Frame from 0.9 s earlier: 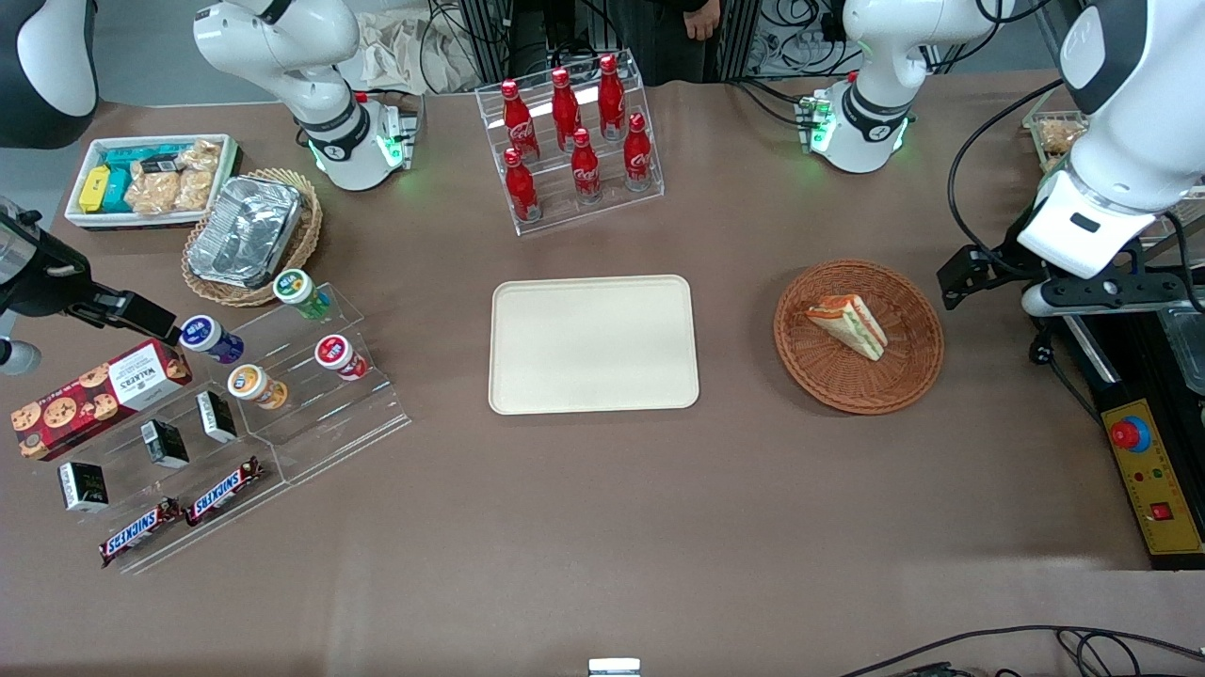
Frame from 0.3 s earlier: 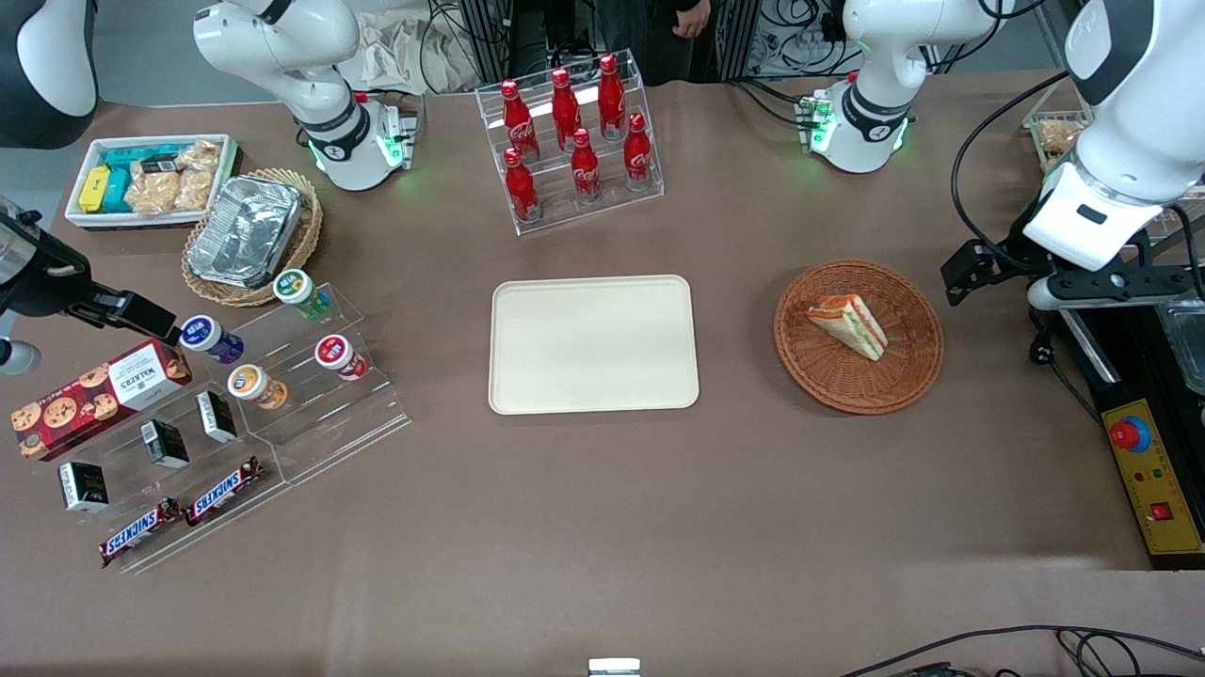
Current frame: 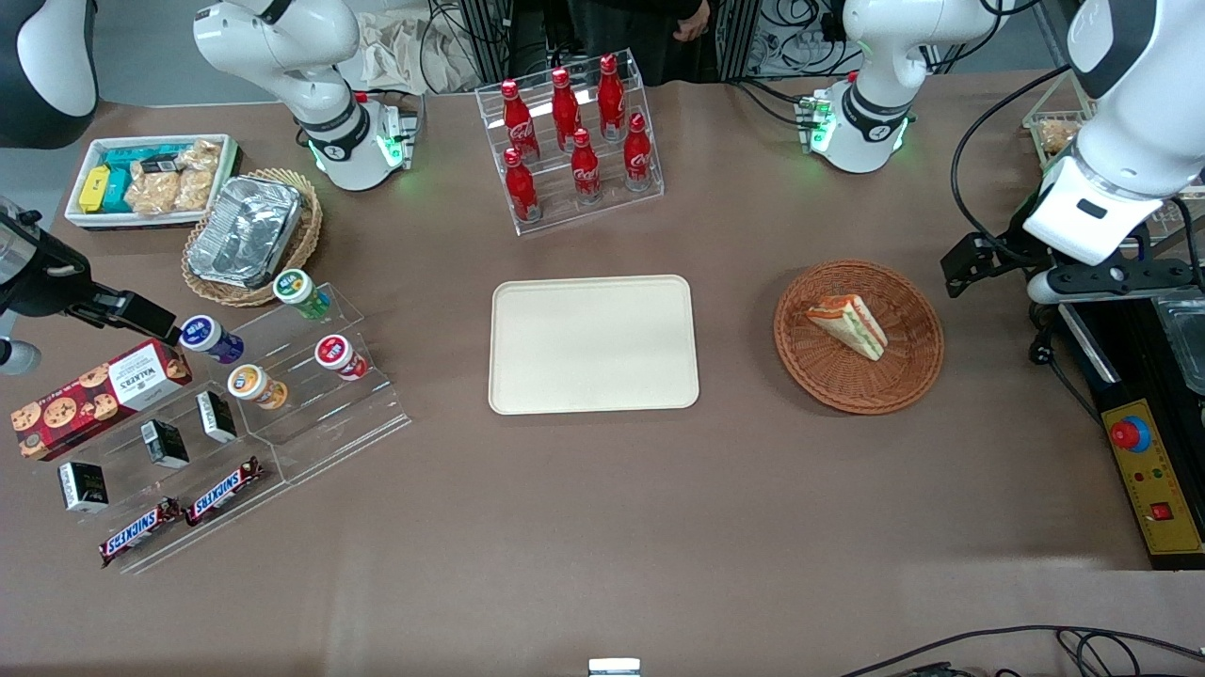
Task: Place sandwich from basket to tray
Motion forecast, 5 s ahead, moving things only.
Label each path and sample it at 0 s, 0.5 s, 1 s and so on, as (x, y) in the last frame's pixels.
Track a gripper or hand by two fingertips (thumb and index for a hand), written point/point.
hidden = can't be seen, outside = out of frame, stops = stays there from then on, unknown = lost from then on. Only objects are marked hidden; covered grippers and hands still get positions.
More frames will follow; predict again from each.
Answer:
wrapped triangular sandwich: (849, 325) (849, 325) (849, 325) (849, 325) (849, 325) (849, 325) (849, 325) (854, 325) (876, 312) (892, 286) (830, 274)
hand on the right: (678, 26)/(678, 38) outside outside outside (723, 24)/(719, 36) (748, 22)/(745, 32) (778, 20)/(776, 28) (742, 17)/(739, 25) (677, 16)/(674, 26) (596, 32)/(597, 43) (551, 44)/(560, 56)
gripper: (953, 292)/(1026, 287) (952, 279)/(1019, 262) (938, 272)/(985, 231) (900, 277)/(932, 230) (868, 308)/(895, 265) (847, 320)/(873, 281) (838, 327)/(863, 289) (843, 321)/(854, 306) (876, 302)/(883, 294) (886, 260)/(899, 255) (823, 235)/(836, 233)

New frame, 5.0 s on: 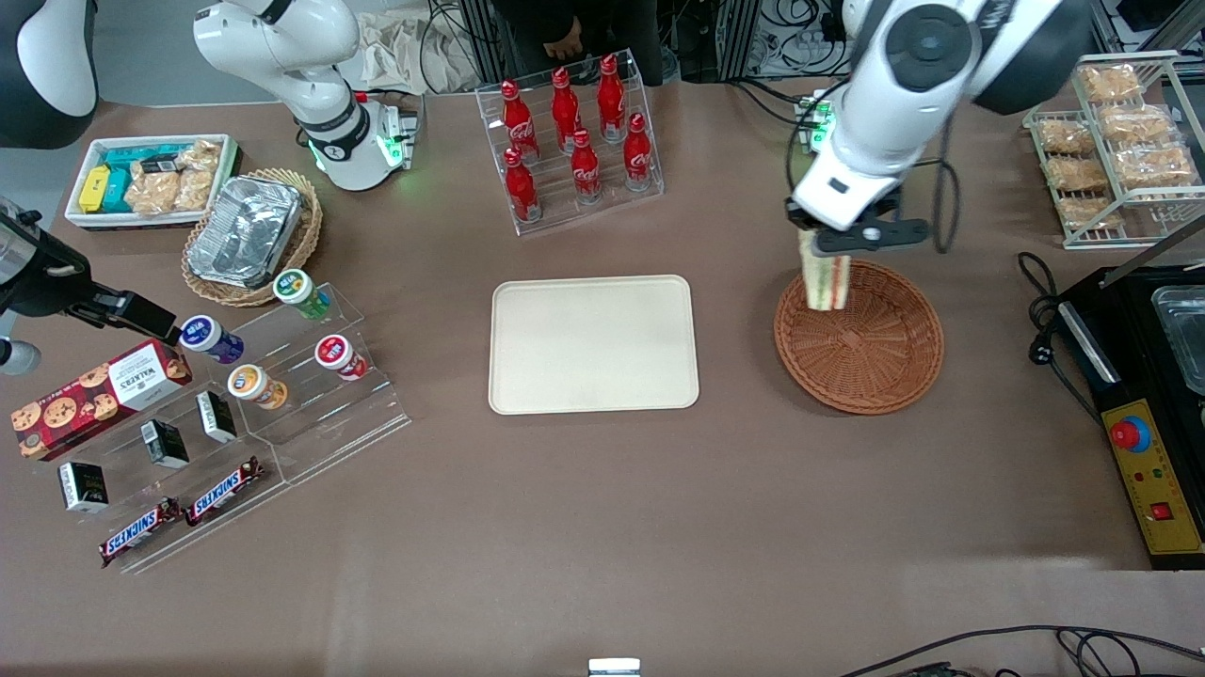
wrapped triangular sandwich: (825, 273) (741, 280) (709, 302) (677, 324) (671, 329) stops
hand on the left: outside (587, 43)/(580, 55) (583, 29)/(577, 40) (579, 14)/(575, 25) (551, 16)/(547, 27) (518, 22)/(514, 33) (520, 33)/(516, 45) (523, 37)/(519, 49) (518, 40)/(514, 52) (520, 41)/(516, 55) (529, 41)/(525, 55)
hand on the right: (548, 45)/(557, 56) outside outside (714, 17)/(716, 28) (691, 15)/(693, 27) (664, 12)/(666, 25) (650, 20)/(653, 34) (660, 26)/(664, 40) (669, 31)/(674, 46) (679, 32)/(684, 47) (687, 28)/(691, 43)
gripper: (817, 234)/(830, 233) (733, 245)/(746, 244) (684, 267)/(695, 267) (668, 297)/(678, 298) (662, 303)/(673, 304) (656, 310)/(699, 311) (682, 319)/(741, 312) (770, 334)/(834, 322) (875, 303)/(945, 297) (967, 255)/(1039, 256) (971, 287)/(1046, 291)

